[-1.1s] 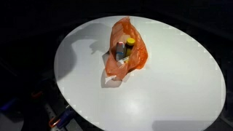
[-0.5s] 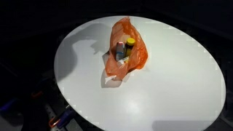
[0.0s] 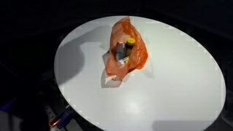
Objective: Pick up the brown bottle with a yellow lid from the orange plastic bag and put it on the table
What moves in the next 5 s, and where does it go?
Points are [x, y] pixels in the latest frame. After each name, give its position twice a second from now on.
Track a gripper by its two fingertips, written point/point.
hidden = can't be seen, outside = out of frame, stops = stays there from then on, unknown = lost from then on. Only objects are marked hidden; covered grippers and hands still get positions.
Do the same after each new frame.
brown bottle with yellow lid: [129, 48] [129, 48] [129, 48] [129, 48] [129, 48] [129, 48] [129, 48] [129, 48] [129, 47] [128, 43] [128, 35]
black robot gripper: outside [114, 6]/[129, 11] [114, 12]/[129, 18] [115, 19]/[129, 26] [122, 30]/[134, 40] [126, 35]/[136, 46] [126, 34]/[136, 45] [126, 33]/[136, 44] [128, 37]/[133, 47] [128, 32]/[132, 39] [128, 22]/[133, 28]

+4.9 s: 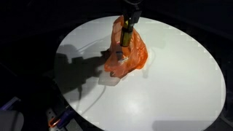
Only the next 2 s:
brown bottle with yellow lid: [127, 33] [139, 48] [151, 62] [145, 74] [138, 83]
small gray and blue package: [119, 51] [122, 51] [125, 51] stops
black robot gripper: [126, 20]/[131, 26] [139, 33]/[146, 41] [153, 47]/[160, 56] [146, 63]/[152, 72] [139, 75]/[143, 84]

